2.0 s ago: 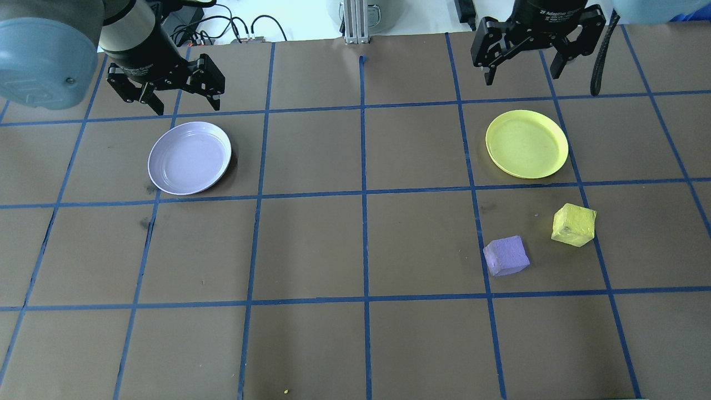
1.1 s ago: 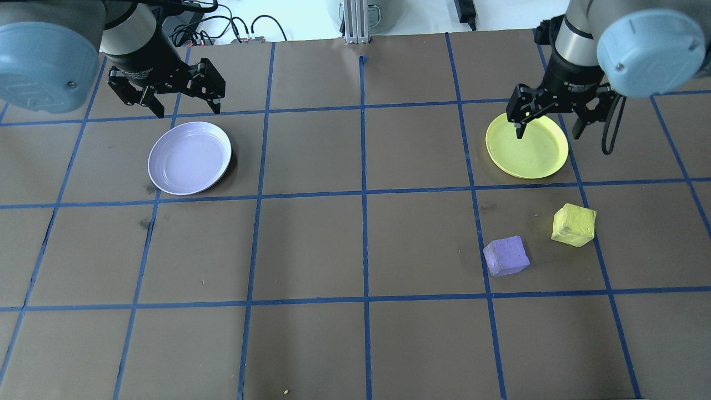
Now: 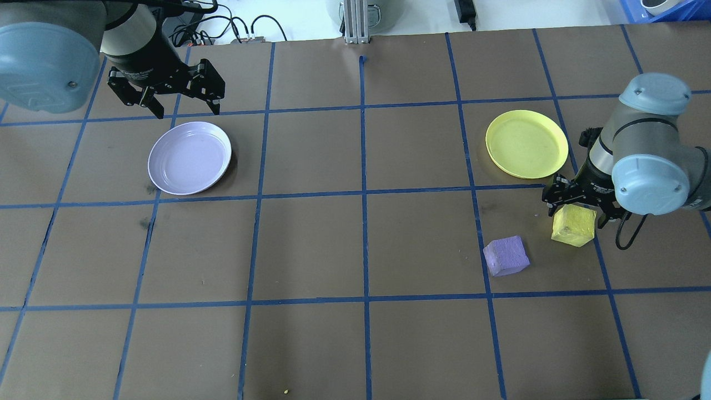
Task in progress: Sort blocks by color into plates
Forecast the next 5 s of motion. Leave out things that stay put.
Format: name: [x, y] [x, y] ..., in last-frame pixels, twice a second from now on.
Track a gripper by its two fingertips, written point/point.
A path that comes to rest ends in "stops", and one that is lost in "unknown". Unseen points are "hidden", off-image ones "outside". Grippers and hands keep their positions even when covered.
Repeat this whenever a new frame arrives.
yellow block: [573, 224] [573, 224] [572, 190] [551, 154] [533, 141] [528, 154] hidden hidden hidden [528, 156] [528, 156]
purple block: [505, 256] [505, 256] [505, 256] [505, 256] [505, 256] [505, 256] [505, 256] [505, 256] [506, 256] [503, 250] [488, 224]
robot's right gripper: [553, 215]/[597, 226] [571, 235]/[571, 235] [572, 199]/[572, 199] [532, 139]/[544, 139] [512, 150]/[553, 151] [503, 159]/[548, 157] [496, 202]/[541, 198] [495, 240]/[539, 234] [500, 256]/[517, 253] [501, 261]/[501, 261] [492, 223]/[492, 223]

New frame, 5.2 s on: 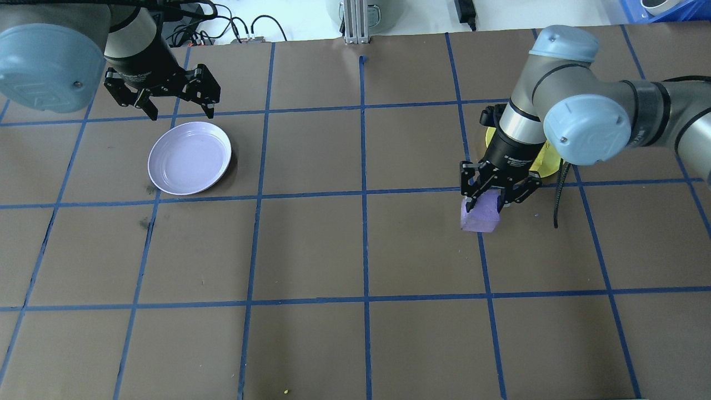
purple block: [480, 211] [380, 218] [349, 232] [342, 238] stops
robot's left gripper: [157, 116]/[210, 114] [157, 116]/[210, 114] [157, 116]/[210, 115] [158, 117]/[211, 116] [161, 118]/[213, 117] [191, 121]/[240, 117] [253, 163]/[301, 162] [302, 210]/[348, 212] [331, 230]/[375, 235] [327, 229]/[369, 237] [336, 230]/[365, 237]
robot's right gripper: [462, 210]/[462, 210] [377, 218]/[377, 218] [334, 236]/[347, 239] [319, 234]/[362, 239] [317, 187]/[363, 191] [391, 130]/[445, 129] [486, 88]/[548, 82] [509, 76]/[575, 67] [493, 82]/[557, 74] [483, 84]/[546, 77] [483, 86]/[546, 79]

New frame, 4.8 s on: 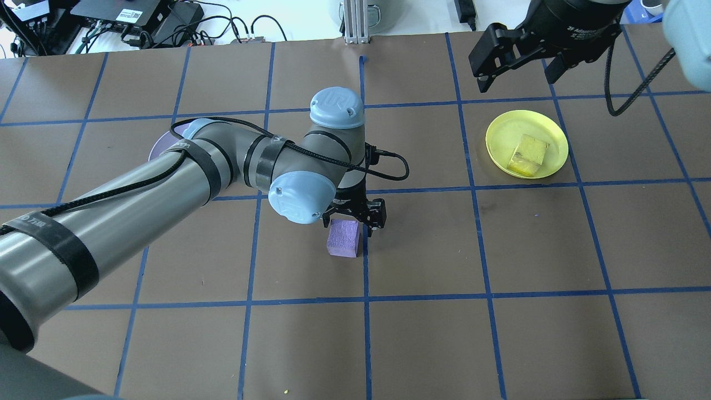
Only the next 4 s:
purple block: [343, 238] [343, 238] [344, 238] [311, 211] [251, 172] [183, 149] [180, 145] stops
robot's left gripper: [329, 226]/[370, 235] [350, 234]/[351, 234] [348, 232]/[348, 232] [318, 207]/[318, 207] [221, 151]/[221, 151] [182, 141]/[182, 141] [161, 131]/[199, 137] [155, 128]/[195, 132] [153, 125]/[202, 122]

